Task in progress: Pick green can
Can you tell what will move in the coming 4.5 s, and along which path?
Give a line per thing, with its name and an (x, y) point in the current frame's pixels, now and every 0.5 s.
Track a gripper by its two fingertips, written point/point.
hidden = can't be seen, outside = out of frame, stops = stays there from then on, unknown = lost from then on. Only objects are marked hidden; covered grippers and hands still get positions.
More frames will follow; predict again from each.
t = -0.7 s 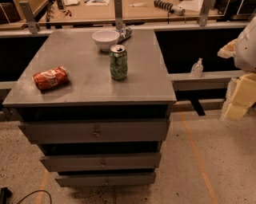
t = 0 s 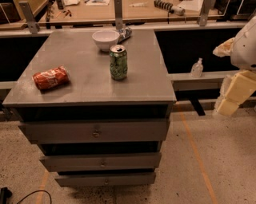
green can: (118, 63) (118, 63) (118, 63) (118, 63) (118, 63) (118, 63) (116, 62) (114, 61) (113, 48) (111, 38)
robot gripper: (216, 116)/(214, 52) (180, 98)/(185, 45) (147, 79)/(162, 38) (142, 79)/(158, 38) (132, 79)/(150, 42) (120, 80)/(140, 48) (110, 77)/(124, 54) (104, 71)/(112, 56) (102, 59)/(110, 44) (100, 48)/(108, 33)

